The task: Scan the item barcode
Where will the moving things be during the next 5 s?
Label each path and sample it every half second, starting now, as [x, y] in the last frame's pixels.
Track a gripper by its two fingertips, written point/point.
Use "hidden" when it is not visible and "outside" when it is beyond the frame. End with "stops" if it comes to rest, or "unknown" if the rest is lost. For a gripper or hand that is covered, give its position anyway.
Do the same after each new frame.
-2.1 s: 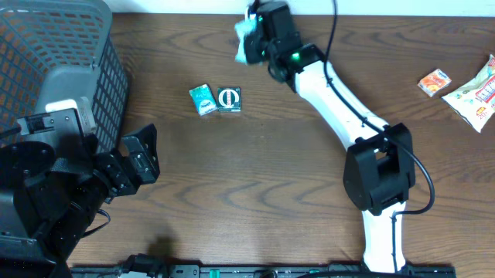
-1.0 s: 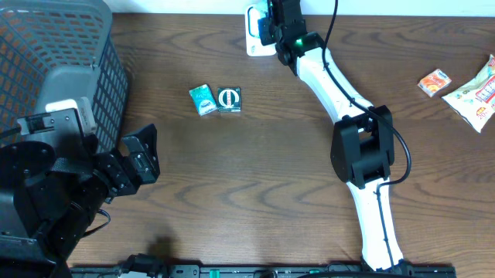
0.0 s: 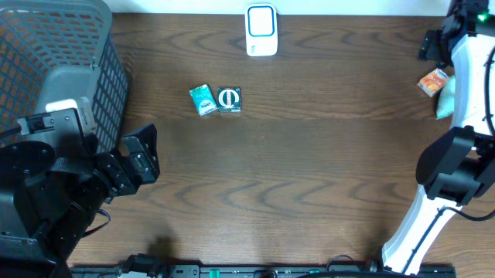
light teal soft pouch: [449, 98] [437, 104] [431, 107] stops
dark green square box with white ring: [229, 99] [229, 99] [229, 99] [229, 99] [229, 99] [229, 99] [229, 100] [230, 102] [230, 102] [230, 102] [230, 116]
robot's right gripper: [431, 52]/[472, 62] [329, 54]/[355, 65] [238, 82]/[265, 82] [198, 88]/[218, 82] [212, 80]/[212, 80] [229, 86]/[229, 86] [240, 112]/[240, 112] [229, 82]/[235, 80] [224, 50]/[224, 50] [227, 54]/[227, 54] [231, 89]/[231, 89]

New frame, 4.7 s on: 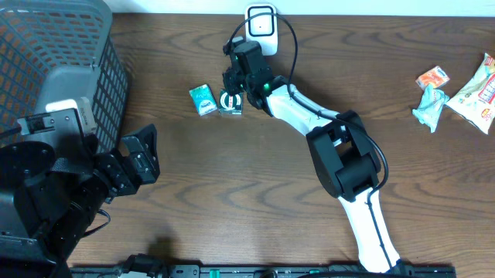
teal tissue pack: [203, 100] [203, 100] [203, 100] [203, 100] [203, 100] [203, 100] [202, 100] [214, 105] [250, 101] [279, 113] [284, 117]
dark green square box with white ring: [230, 102] [230, 123] [229, 133] [228, 134] [228, 134] [228, 134] [228, 134] [228, 134] [231, 138] stops
robot's right gripper: [228, 70]/[228, 70] [231, 100]/[231, 100] [217, 106]/[233, 97] [197, 104]/[225, 87] [205, 87]/[229, 84] [198, 97]/[216, 94] [200, 101]/[217, 98] [212, 105]/[212, 105] [257, 103]/[257, 103] [275, 116]/[306, 117] [281, 112]/[303, 111]

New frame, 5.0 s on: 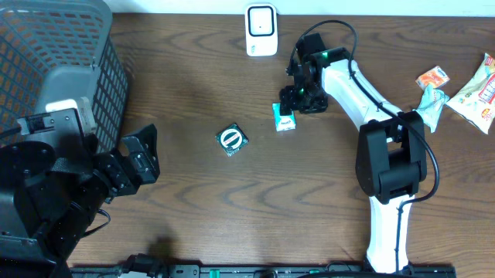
teal tissue pack: [284, 117] [284, 117] [289, 108] [289, 93] [291, 74] [299, 69] [299, 69] [298, 70] [294, 78] hidden hidden
robot's right gripper: [281, 112]/[303, 111] [278, 110]/[294, 109] [284, 117]/[284, 117] [291, 82]/[291, 82] [293, 67]/[293, 67] [299, 65]/[299, 65] [299, 65]/[299, 65] [299, 65]/[299, 65] [299, 89]/[299, 89] [275, 14]/[275, 14] [263, 17]/[263, 17]

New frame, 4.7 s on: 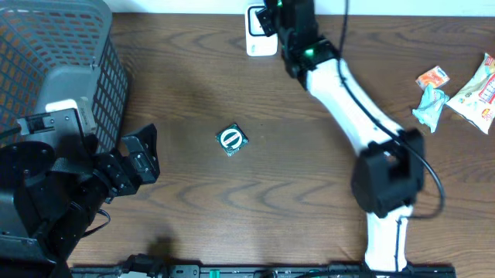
teal tissue pack: hidden hidden hidden [386, 40] [441, 80] hidden [440, 80] stops
robot's right gripper: outside [264, 20]/[264, 20] [283, 13]/[283, 13] [409, 48]/[409, 48] [423, 67]/[461, 76] [347, 62]/[371, 72] [263, 101]/[290, 93] [225, 129]/[252, 110] [215, 113]/[224, 110] [219, 129]/[219, 129] [225, 135]/[235, 132]

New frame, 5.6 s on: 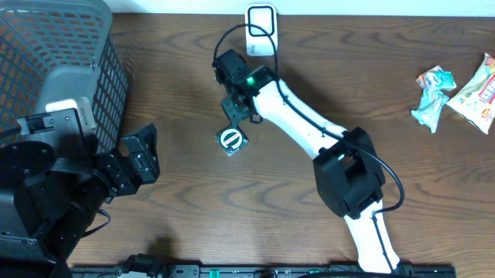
dark green square box with white ring: [231, 139] [232, 142] [232, 147] [232, 147] [229, 152] [226, 157] [225, 158] hidden hidden hidden [231, 153]
robot's right gripper: [230, 111]/[243, 104] [230, 120]/[237, 117] [255, 149]/[259, 147] [243, 112]/[243, 112] [239, 138]/[239, 138] [238, 158]/[244, 154] [219, 171]/[243, 148] [217, 174]/[238, 149] [219, 168]/[236, 149] [224, 166]/[239, 152] [231, 161]/[249, 143]

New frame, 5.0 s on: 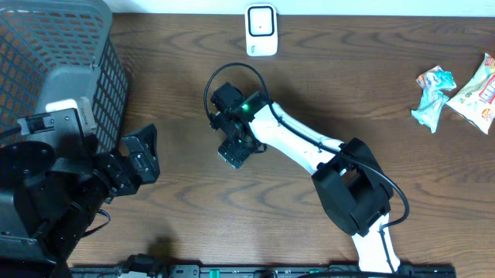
dark green square box with white ring: [231, 153] [230, 155] [230, 155] [228, 154] [228, 154] [228, 154] [228, 154] [228, 154] [228, 153] [230, 137] [232, 121]
robot's right gripper: [231, 161]/[249, 143] [230, 164]/[248, 146] [231, 166]/[250, 147] [228, 156]/[253, 132] [232, 158]/[252, 132] [235, 169]/[248, 138] [231, 165]/[244, 134] [230, 166]/[239, 140] [230, 163]/[238, 144] [228, 161]/[237, 147] [232, 135]/[242, 125]

